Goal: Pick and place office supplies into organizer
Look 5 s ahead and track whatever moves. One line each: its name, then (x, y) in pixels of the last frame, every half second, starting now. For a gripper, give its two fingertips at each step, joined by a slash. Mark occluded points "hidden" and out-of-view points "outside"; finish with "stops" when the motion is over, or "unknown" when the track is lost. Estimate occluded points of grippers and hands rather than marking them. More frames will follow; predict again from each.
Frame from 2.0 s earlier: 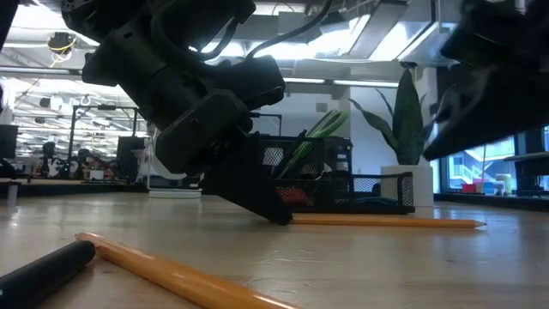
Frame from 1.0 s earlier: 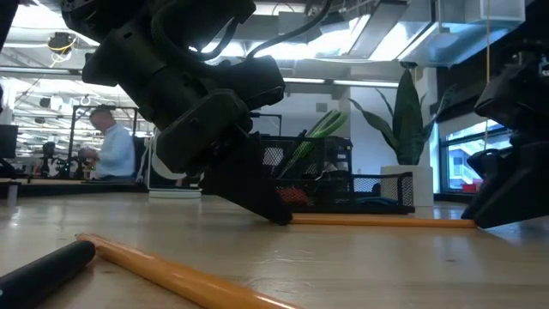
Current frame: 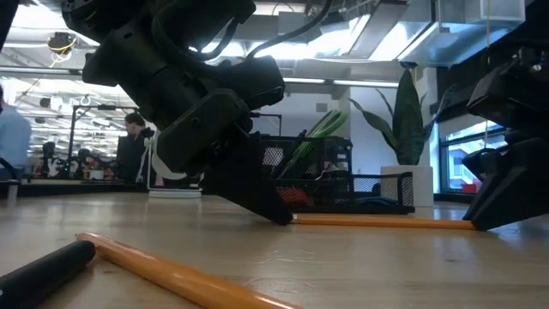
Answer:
robot's left gripper: (272, 237)/(273, 240) (272, 237)/(273, 240) (272, 237)/(273, 240) (272, 237)/(273, 240) (272, 237)/(273, 240) (272, 237)/(273, 240) (272, 237)/(273, 240) (272, 237)/(273, 240) (275, 233)/(276, 236) (272, 201)/(273, 203) (282, 200)/(284, 201)
robot's right gripper: (498, 257)/(488, 254) (494, 255)/(486, 253) (510, 255)/(499, 253) (509, 253)/(494, 251) (525, 257)/(492, 251) (544, 257)/(507, 244) (538, 262)/(503, 248) (521, 256)/(505, 250) (503, 259)/(499, 257) (509, 262)/(508, 261) (509, 262)/(509, 262)

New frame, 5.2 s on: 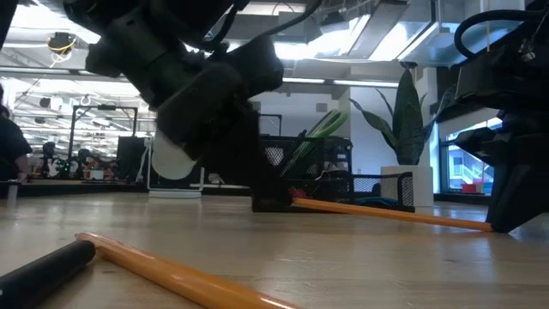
orange pencil: (389, 215) (390, 214) (391, 214) (385, 202) (331, 102) (288, 83) (267, 110) (255, 131) (272, 138) (269, 149) (269, 149)
robot's left gripper: (285, 203)/(287, 205) (289, 204)/(290, 205) (287, 207)/(287, 208) (286, 198)/(286, 198) (249, 52)/(248, 51) (218, 39)/(218, 38) (204, 65)/(204, 64) (209, 92)/(209, 91) (235, 101)/(235, 100) (236, 101)/(236, 99) (225, 63)/(222, 58)
robot's right gripper: (509, 262)/(509, 262) (509, 262)/(509, 262) (506, 260)/(506, 260) (522, 229)/(488, 217) (527, 208)/(491, 199) (525, 207)/(489, 199) (523, 206)/(487, 197) (519, 205)/(485, 196) (519, 207)/(485, 197) (523, 237)/(488, 220) (521, 239)/(486, 222)

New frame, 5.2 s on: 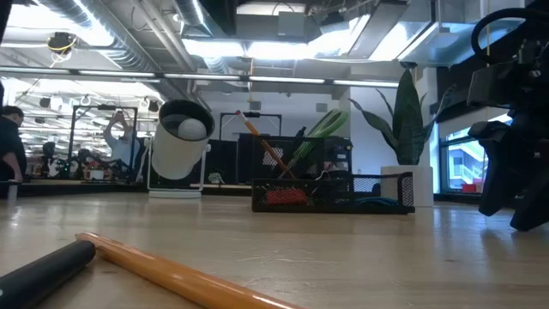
orange pencil: (189, 281) (189, 281) (189, 281) (189, 281) (189, 281) (292, 242) (325, 232) (350, 230) (355, 228) (356, 227) (361, 227)
robot's left gripper: (229, 38)/(223, 31) (167, 91)/(149, 87) (131, 164)/(89, 166) (110, 214)/(61, 223) (83, 260)/(48, 270) (100, 261)/(99, 262) (186, 243)/(186, 243) (207, 262)/(207, 262) (207, 262)/(206, 263) (214, 260)/(214, 260) (222, 258)/(222, 258)
robot's right gripper: (521, 239)/(487, 223) (519, 235)/(483, 222) (507, 225)/(475, 216) (495, 225)/(467, 217) (501, 226)/(471, 220) (501, 226)/(471, 219) (499, 184)/(463, 200) (462, 246)/(437, 241) (537, 221)/(490, 222) (517, 247)/(476, 240) (505, 246)/(483, 242)

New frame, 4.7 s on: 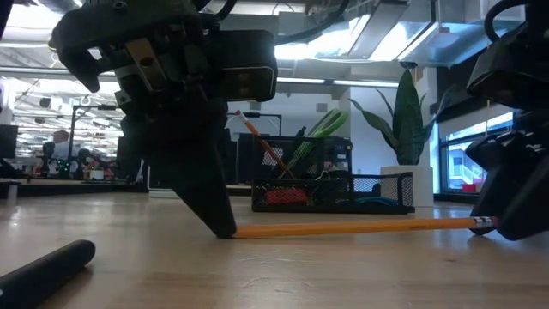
orange pencil: (358, 227) (364, 227) (365, 227) (378, 211) (358, 112) (332, 103) (312, 121) (294, 141) stops
robot's left gripper: (217, 260)/(217, 260) (230, 256)/(230, 256) (240, 252)/(240, 252) (261, 172)/(259, 162) (181, 196)/(173, 196) (163, 197)/(154, 200) (166, 196)/(157, 199) (167, 195)/(159, 198) (171, 193)/(164, 197) (173, 168)/(161, 171) (153, 66)/(98, 61)
robot's right gripper: (511, 247)/(478, 241) (502, 246)/(487, 243) (499, 247)/(494, 245) (487, 216)/(484, 215) (437, 87)/(434, 86) (383, 68)/(381, 66) (359, 93)/(358, 92) (339, 116)/(335, 114) (334, 105)/(324, 95) (366, 30)/(357, 28) (440, 74)/(425, 74)

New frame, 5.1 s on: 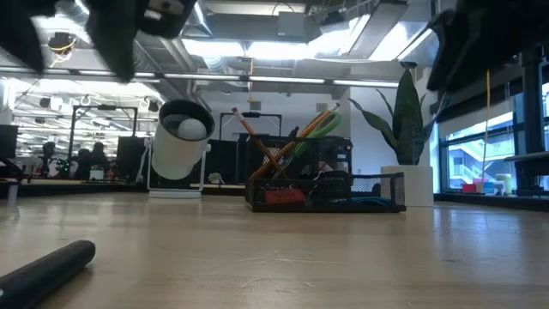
black pen: (41, 275) (43, 275) (47, 279) (76, 280) (146, 269) (215, 256) (283, 233) (340, 215) (347, 215) (349, 216) (351, 211)
robot's left gripper: (138, 74)/(72, 68) (121, 203)/(20, 216) (125, 291)/outside outside outside (122, 286)/(120, 286) (240, 244)/(240, 245) (266, 252)/(267, 253) (270, 253)/(271, 253) (272, 252)/(272, 253) (275, 250)/(276, 251)
robot's right gripper: (447, 92)/(431, 90) (436, 90)/(422, 91) (437, 90)/(422, 91) (438, 91)/(422, 91) (442, 95)/(426, 93) (424, 100)/(413, 104) (446, 144)/(428, 155) (436, 201)/(420, 200) (424, 227)/(410, 223) (414, 218)/(404, 216) (409, 224)/(404, 223)

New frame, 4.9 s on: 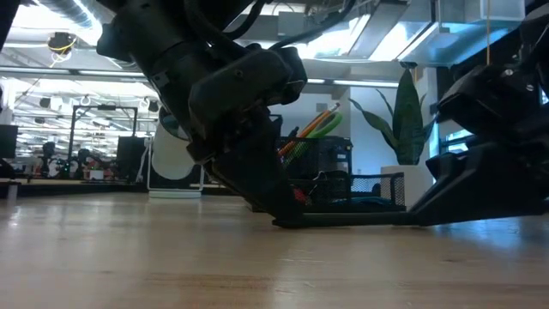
orange pencil: (263, 147) (263, 147) (263, 147) (263, 147) (262, 145) (255, 134) stops
black pen: (352, 219) (348, 178) (345, 138) (333, 90) (311, 101) (294, 144) (284, 151) (286, 150) (290, 147) stops
robot's left gripper: (275, 251)/(275, 252) (271, 207)/(274, 208) (204, 153)/(205, 153) (169, 165)/(171, 168) (166, 165)/(166, 169) (167, 165)/(168, 169) (170, 165)/(172, 169) (172, 159)/(174, 163) (183, 102)/(186, 103) (208, 34)/(206, 29) (225, 25)/(224, 21)
robot's right gripper: (409, 223)/(403, 222) (406, 215)/(402, 215) (399, 163)/(396, 163) (376, 57)/(373, 56) (344, 78)/(342, 77) (328, 116)/(326, 115) (318, 124)/(313, 121) (317, 105)/(308, 95) outside/(369, 7) (430, 44)/(414, 56) (437, 49)/(422, 62)

